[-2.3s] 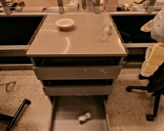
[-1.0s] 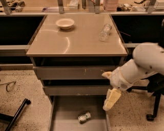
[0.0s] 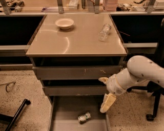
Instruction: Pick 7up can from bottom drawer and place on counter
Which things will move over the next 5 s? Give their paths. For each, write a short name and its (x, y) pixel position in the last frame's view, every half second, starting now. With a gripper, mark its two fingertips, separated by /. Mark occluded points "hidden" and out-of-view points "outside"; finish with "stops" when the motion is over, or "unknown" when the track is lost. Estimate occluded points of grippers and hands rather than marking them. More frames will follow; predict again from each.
robot gripper: (99, 79)/(101, 111) (99, 82)/(101, 113) (95, 90)/(98, 119) (91, 98)/(94, 126) (89, 101)/(91, 129) (86, 104)/(88, 130) (87, 104)/(85, 130) (87, 102)/(84, 129) (86, 101)/(84, 127) (84, 100)/(82, 124) (84, 100)/(82, 123)

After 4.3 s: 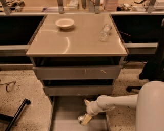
silver and green 7up can: (84, 117) (84, 117) (84, 117) (84, 117) (84, 117) (84, 117) (84, 117) (83, 118) (82, 114) (81, 108) (80, 108)
robot gripper: (84, 100)/(82, 125) (84, 100)/(82, 123) (84, 100)/(82, 123) (84, 102)/(82, 123) (83, 105)/(83, 125) (83, 106)/(82, 126) (82, 110)/(81, 125) (81, 113)/(80, 124) (79, 110)/(79, 120) (78, 105)/(77, 115) (77, 104)/(77, 115)

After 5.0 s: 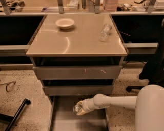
silver and green 7up can: (80, 108) (80, 107) (77, 106) (75, 106) (74, 105) (70, 101) (63, 95) (58, 91) (59, 78) (59, 64) (58, 62)
robot gripper: (77, 104)/(77, 115) (77, 102)/(77, 114) (74, 101)/(74, 113) (72, 100)/(71, 114) (71, 99)/(71, 113) (67, 94)/(66, 109) (59, 88)/(59, 103) (55, 83)/(56, 100) (55, 70)/(57, 88) (56, 55)/(57, 75) (55, 53)/(57, 73)

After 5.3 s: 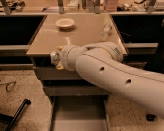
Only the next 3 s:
silver and green 7up can: (59, 58) (63, 43) (65, 34) (65, 36) (64, 38) stops
robot gripper: (56, 48)/(57, 68) (60, 34)/(61, 52) (63, 26)/(63, 42) (63, 29)/(62, 44) (63, 32)/(60, 46) stops

